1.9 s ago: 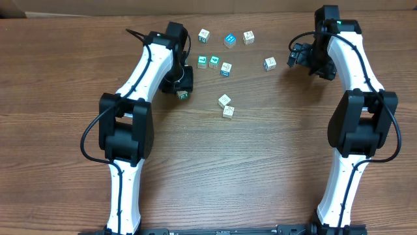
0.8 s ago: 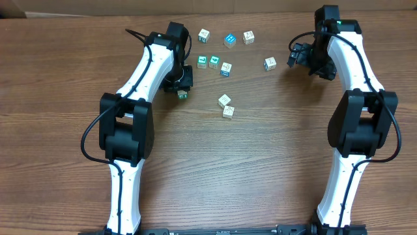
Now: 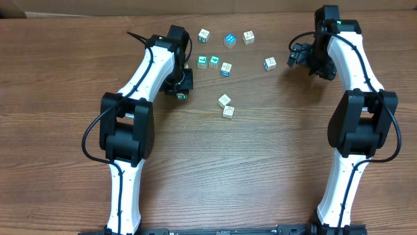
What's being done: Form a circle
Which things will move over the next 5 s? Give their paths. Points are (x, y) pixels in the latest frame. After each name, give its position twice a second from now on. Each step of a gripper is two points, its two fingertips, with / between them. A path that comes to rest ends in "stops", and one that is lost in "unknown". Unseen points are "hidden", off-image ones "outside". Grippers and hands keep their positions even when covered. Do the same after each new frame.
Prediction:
wooden block with green letter: (182, 95) (180, 99) (179, 101) stops
robot's left gripper: (178, 95)/(184, 94) (177, 100)/(182, 100) (175, 101)/(183, 101) (173, 99)/(187, 98) (176, 100)/(183, 99) (175, 100)/(184, 99) (175, 100)/(184, 99) (175, 100)/(184, 99) (175, 102)/(183, 101) (173, 103)/(183, 102) (172, 99)/(188, 98)

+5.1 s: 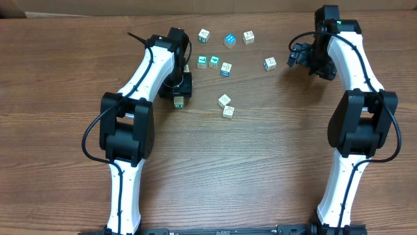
wooden block with green letter: (179, 102) (182, 103) (186, 104) (187, 105) (189, 106) (192, 107) (195, 107) stops
robot's left gripper: (173, 99)/(187, 98) (174, 103)/(185, 102) (181, 105)/(189, 103) (182, 105)/(190, 104) (185, 106)/(192, 105) (190, 107)/(197, 106) (192, 107)/(199, 106) stops

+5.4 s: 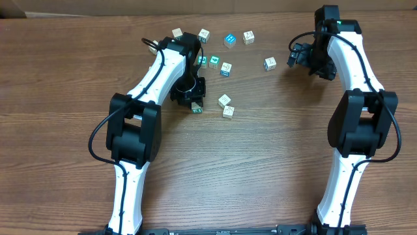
robot's left gripper: (193, 107)/(200, 106) (194, 108)/(201, 106) (188, 104)/(205, 100) (193, 96)/(200, 95) (188, 102)/(195, 101) (183, 107)/(192, 107) (174, 113)/(188, 116) (181, 114)/(194, 119) (189, 114)/(196, 117) (186, 102)/(200, 107) (188, 110)/(200, 115)

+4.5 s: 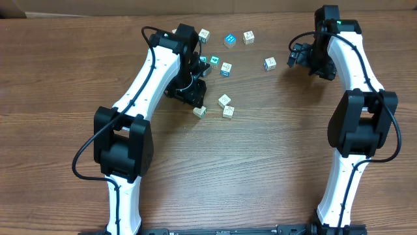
robot's left gripper: (186, 102)/(200, 107) (188, 110)/(200, 115) (194, 111)/(202, 115) (197, 109)/(204, 112) (199, 108)/(206, 111) (203, 107)/(210, 111) (203, 106)/(210, 109) (204, 106)/(210, 109) (206, 106)/(214, 111) (203, 105)/(210, 109) (201, 104)/(211, 110)

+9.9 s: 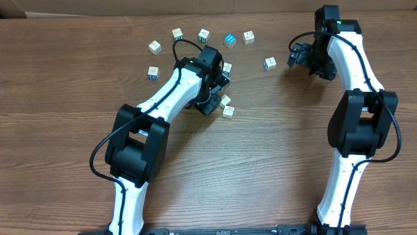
robot's left gripper: (203, 106)/(209, 110) (202, 105)/(210, 111) (206, 87)/(215, 93) (228, 79)/(228, 79) (236, 85)/(236, 85) (235, 84)/(235, 84) (235, 87)/(235, 87) (235, 87)/(235, 87) (233, 92)/(233, 92) (231, 92)/(231, 93) (230, 93)/(230, 93)

